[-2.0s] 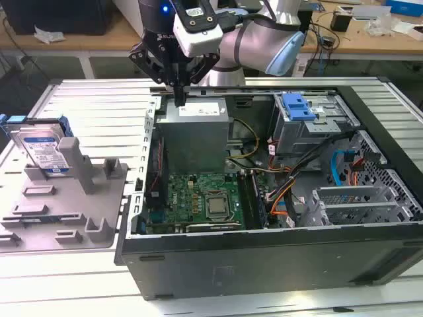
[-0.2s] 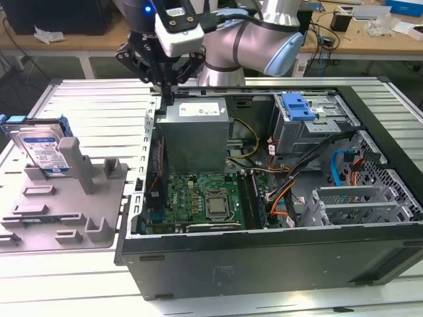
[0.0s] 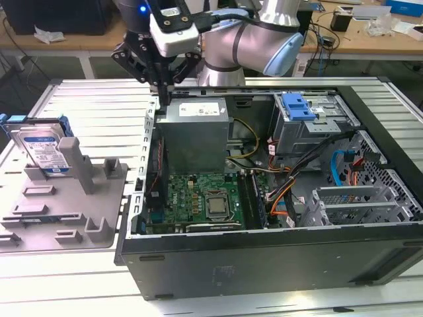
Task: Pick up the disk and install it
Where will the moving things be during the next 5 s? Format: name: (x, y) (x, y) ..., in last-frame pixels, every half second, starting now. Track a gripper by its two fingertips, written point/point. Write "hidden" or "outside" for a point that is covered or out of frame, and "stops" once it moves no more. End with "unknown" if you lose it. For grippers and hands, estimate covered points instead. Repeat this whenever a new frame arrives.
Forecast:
gripper: (167, 104)/(167, 104) (158, 104)/(157, 104) (144, 103)/(144, 103) (131, 103)/(131, 103) (117, 103)/(117, 103) (104, 103)/(104, 103) (93, 103)/(92, 103) (80, 103)/(80, 103) (70, 103)/(70, 103) (61, 103)/(61, 103) (51, 102)/(51, 102)

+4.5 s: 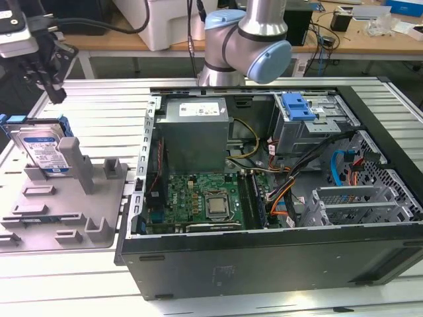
gripper: (61, 103)/(61, 103) (51, 102)/(51, 102) (39, 101)/(39, 101) (27, 100)/(27, 100) (18, 99)/(18, 99) (18, 99)/(18, 99) (18, 99)/(18, 99) (18, 99)/(18, 99) (18, 99)/(17, 99) stops

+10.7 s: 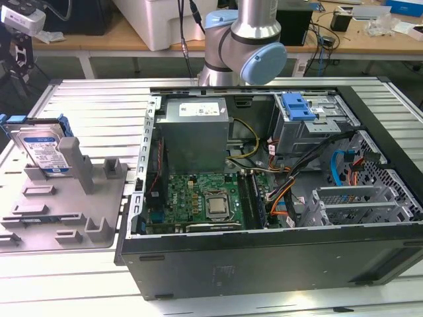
gripper: (22, 98)/outside (22, 98)/outside (22, 98)/outside (21, 98)/(1, 111) (21, 98)/(2, 112) (20, 98)/(4, 112) (21, 98)/(5, 112) stops

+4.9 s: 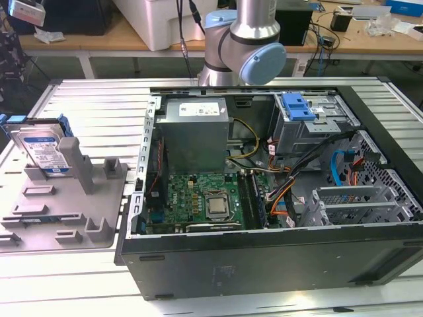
gripper: (20, 100)/(7, 114) (20, 102)/(8, 117) (19, 103)/(7, 118) (19, 104)/(7, 118) (18, 105)/(7, 119) (17, 105)/(6, 120) (16, 107)/(5, 121) (17, 108)/(7, 123) (18, 110)/(8, 124) stops

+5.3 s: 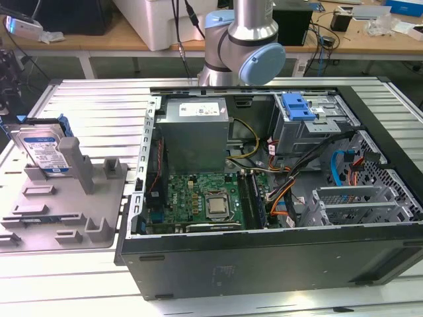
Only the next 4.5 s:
gripper: (19, 114)/(11, 125) (19, 115)/(12, 126) (19, 116)/(12, 127) (18, 116)/(11, 128) (19, 117)/(11, 129) (19, 118)/(12, 130) (19, 119)/(12, 131) stops

